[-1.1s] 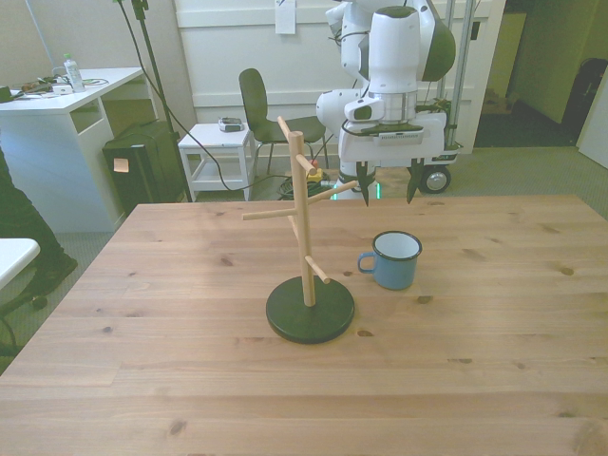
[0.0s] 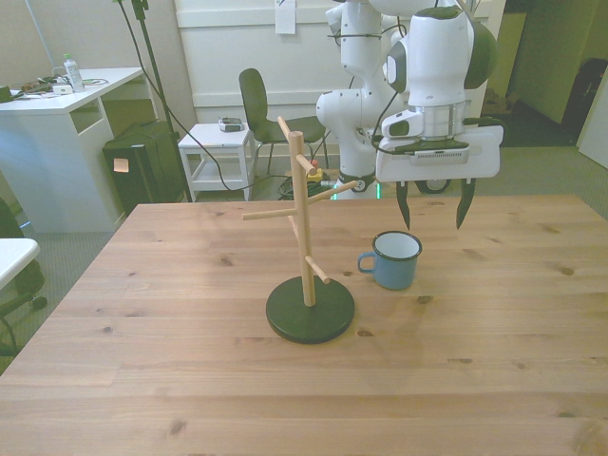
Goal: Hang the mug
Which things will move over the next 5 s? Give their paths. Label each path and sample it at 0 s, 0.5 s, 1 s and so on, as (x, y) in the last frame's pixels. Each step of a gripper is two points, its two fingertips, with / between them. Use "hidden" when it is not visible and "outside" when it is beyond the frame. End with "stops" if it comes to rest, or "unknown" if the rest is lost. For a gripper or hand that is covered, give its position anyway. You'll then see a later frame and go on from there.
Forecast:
blue enamel mug: (393, 260) (393, 260) (393, 260) (393, 260) (393, 260) (393, 253) (385, 243) (375, 185) (356, 134) (323, 112) (300, 98)
gripper: (410, 224)/(454, 223) (407, 238)/(452, 238) (405, 247)/(450, 248) (398, 253)/(441, 255) (406, 254)/(427, 255) (414, 254)/(418, 254) (407, 250)/(407, 250) (404, 185)/(404, 185) (379, 138)/(379, 138) (346, 96)/(346, 96) (322, 98)/(322, 98)

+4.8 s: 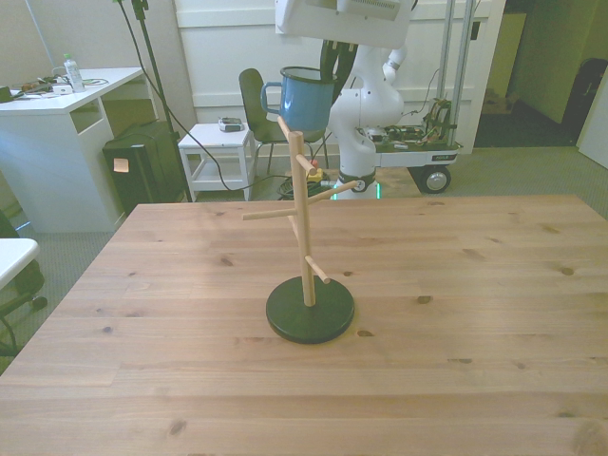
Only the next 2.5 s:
blue enamel mug: (303, 99) (295, 98) (301, 105) (307, 112) (314, 118) (317, 121)
gripper: (329, 102)/(329, 102) (321, 100)/(321, 100) (329, 107)/(329, 107) (333, 113)/(333, 113) (342, 117)/(342, 117) (345, 116)/(345, 116)

